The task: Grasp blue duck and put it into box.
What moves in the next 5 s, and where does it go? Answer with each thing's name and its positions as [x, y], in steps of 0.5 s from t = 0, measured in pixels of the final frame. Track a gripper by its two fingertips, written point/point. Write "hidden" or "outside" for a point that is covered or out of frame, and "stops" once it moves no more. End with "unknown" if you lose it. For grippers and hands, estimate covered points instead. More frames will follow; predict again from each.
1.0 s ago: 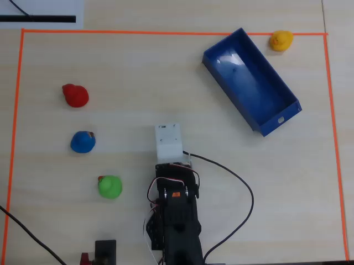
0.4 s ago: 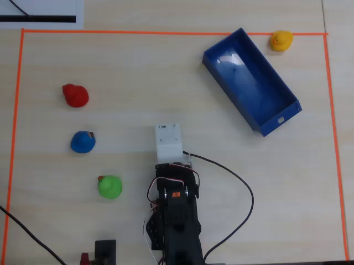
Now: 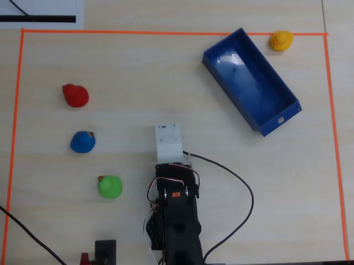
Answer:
blue rubber duck: [83, 142] [83, 142] [83, 142] [83, 142] [83, 142] [83, 142] [84, 141] [85, 140] [95, 134] hidden hidden
gripper: [173, 166]/[171, 166] [173, 166]/[171, 166] [173, 166]/[170, 166] [167, 166]/[167, 166] [83, 153]/[61, 165] [85, 123]/[62, 134] [91, 127]/[68, 138] [97, 136]/[76, 147] [103, 131]/[95, 134] [199, 56]/[193, 55] [269, 57]/[264, 54]

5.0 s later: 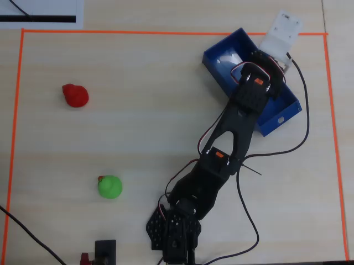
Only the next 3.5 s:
gripper: [269, 57]/[264, 54] [258, 78]/[254, 76] [252, 86]/[239, 80] [285, 49]/[280, 44] [183, 80]/[183, 80] [174, 158]/[174, 158] [173, 165]/[173, 165] [173, 165]/[173, 165]

